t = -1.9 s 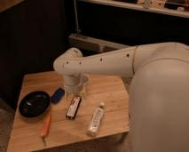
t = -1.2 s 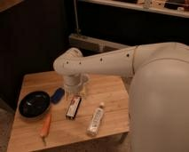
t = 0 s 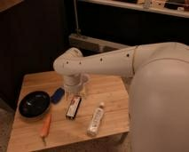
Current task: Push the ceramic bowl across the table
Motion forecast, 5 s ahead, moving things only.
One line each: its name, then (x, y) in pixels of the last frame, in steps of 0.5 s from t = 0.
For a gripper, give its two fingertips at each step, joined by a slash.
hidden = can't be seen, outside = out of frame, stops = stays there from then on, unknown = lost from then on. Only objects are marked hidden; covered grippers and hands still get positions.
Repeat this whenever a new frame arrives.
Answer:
robot's right gripper: (67, 99)/(85, 97) (67, 99)/(85, 97) (67, 90)/(85, 90) (56, 78)/(72, 77) (44, 72)/(60, 70) (36, 73)/(55, 70) (35, 75)/(55, 73) (33, 77)/(53, 75) (33, 77)/(53, 75) (34, 79)/(54, 76) (28, 80)/(49, 77)

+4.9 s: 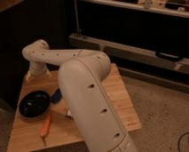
robot's right gripper: (29, 80)/(50, 77) (23, 83)/(44, 79) (23, 87)/(43, 82) (21, 91)/(41, 85) (20, 94)/(40, 88) (20, 95)/(40, 88) (21, 96)/(40, 88) (21, 97)/(40, 89) (22, 99)/(41, 90) (22, 100)/(41, 91) (22, 101)/(41, 92)

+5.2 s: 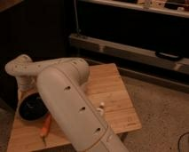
robot's right gripper: (20, 100)/(39, 90) (20, 97)/(40, 89) (21, 96)/(41, 89) (16, 100)/(37, 92) (17, 104)/(38, 96) (23, 108)/(41, 101) (32, 109)/(39, 106) (43, 107)/(44, 107) (49, 106)/(50, 106) (44, 105)/(45, 104) (40, 106)/(41, 106)

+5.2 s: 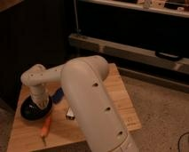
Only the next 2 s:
black ceramic bowl: (37, 107) (37, 107) (37, 107) (40, 107) (43, 108)
robot's right gripper: (42, 107)/(43, 106) (46, 107)/(47, 107) (47, 108)/(48, 107) (50, 107)/(51, 106) (53, 107)/(54, 106)

